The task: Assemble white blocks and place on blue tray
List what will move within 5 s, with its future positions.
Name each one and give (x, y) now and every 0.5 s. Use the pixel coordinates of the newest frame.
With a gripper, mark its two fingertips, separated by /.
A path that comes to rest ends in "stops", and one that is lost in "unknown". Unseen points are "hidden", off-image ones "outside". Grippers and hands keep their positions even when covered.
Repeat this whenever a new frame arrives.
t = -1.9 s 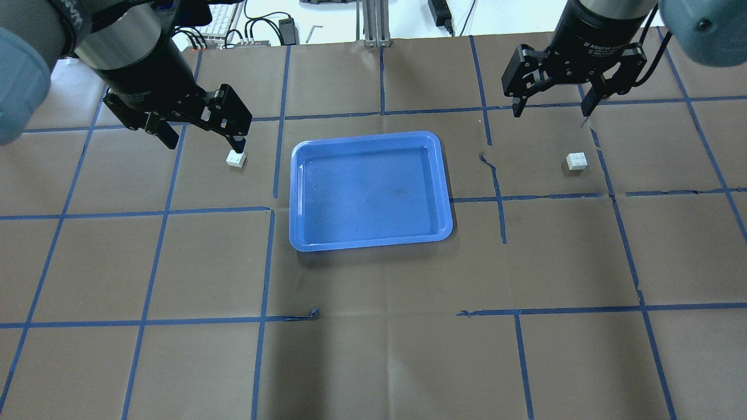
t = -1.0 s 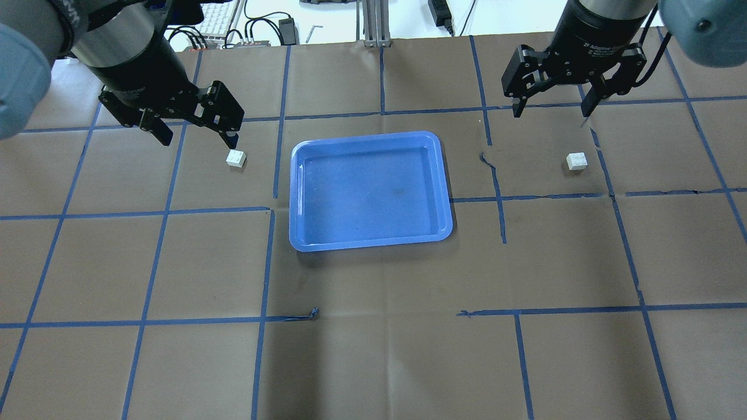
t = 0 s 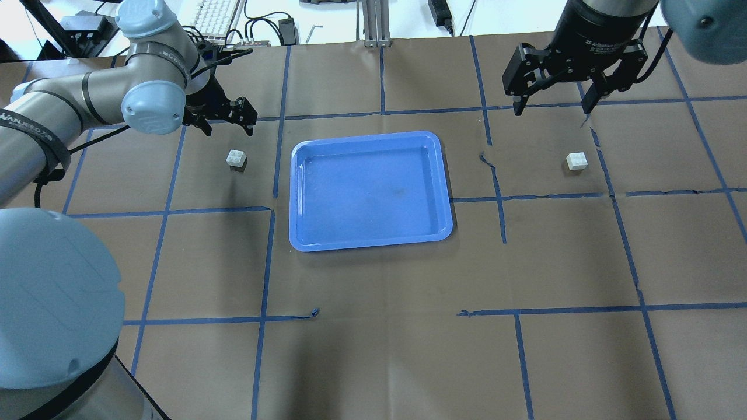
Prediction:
small white block: (236, 159) (236, 159) (237, 159) (243, 154) (281, 152) (333, 168) (356, 183) (361, 195) stops
small white block: (575, 162) (575, 162) (575, 162) (575, 162) (575, 162) (575, 162) (575, 162) (575, 162) (576, 160) (577, 150) (579, 139)
robot's left gripper: (211, 132)/(249, 131) (225, 149)/(260, 149) (230, 158)/(261, 159) (237, 155)/(254, 156) (276, 146)/(290, 150) (345, 167)/(353, 178) (361, 179)/(366, 192) (360, 187)/(365, 201) (354, 176)/(366, 208) (328, 159)/(353, 190) (285, 143)/(327, 167)
robot's right gripper: (519, 111)/(582, 109) (526, 116)/(581, 97) (566, 121)/(596, 83) (641, 123)/(633, 78) (646, 129)/(628, 88) (616, 145)/(602, 109) (598, 161)/(587, 127) (590, 174)/(578, 140) (585, 174)/(575, 147) (581, 165)/(577, 153) (587, 153)/(582, 139)

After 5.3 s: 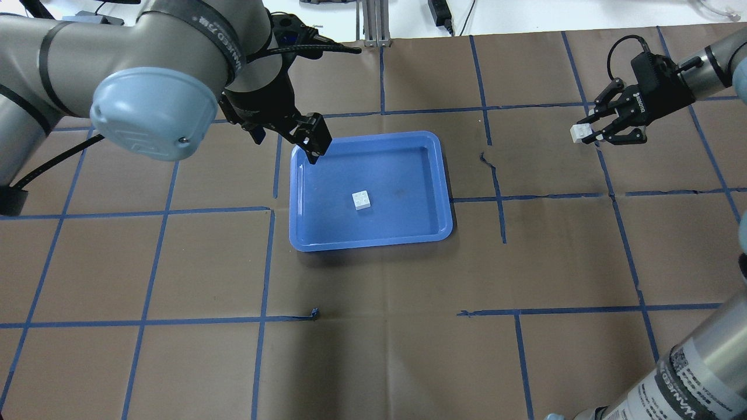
small white block: (580, 133) (547, 133) (504, 143) (455, 159) (406, 175) (383, 186) (379, 192) (376, 197) stops
robot's left gripper: (266, 142)/(315, 160) (238, 140)/(291, 152) (219, 137)/(274, 144) (194, 135)/(252, 139) (175, 139)/(234, 141) (173, 141)/(233, 143) stops
robot's right gripper: (585, 141)/(580, 127) (536, 140)/(531, 126) (464, 148)/(461, 133) (406, 166)/(406, 152) (388, 185)/(388, 171) (385, 196)/(384, 182) (379, 205)/(379, 191) stops

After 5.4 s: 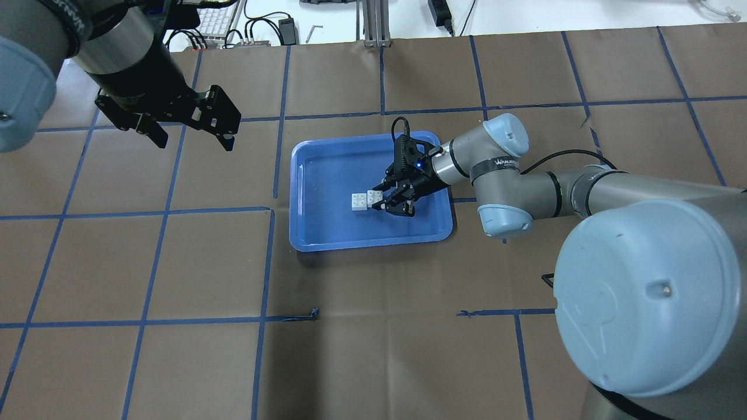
robot's right gripper: (376, 206)/(376, 192) (376, 208)/(377, 191) (376, 207)/(377, 188) (383, 192)/(388, 157) (408, 183)/(417, 149) (459, 190)/(475, 161) (500, 161)/(524, 134) (542, 129)/(589, 116) (520, 112)/(581, 114) (510, 104)/(575, 109) (513, 110)/(578, 116)

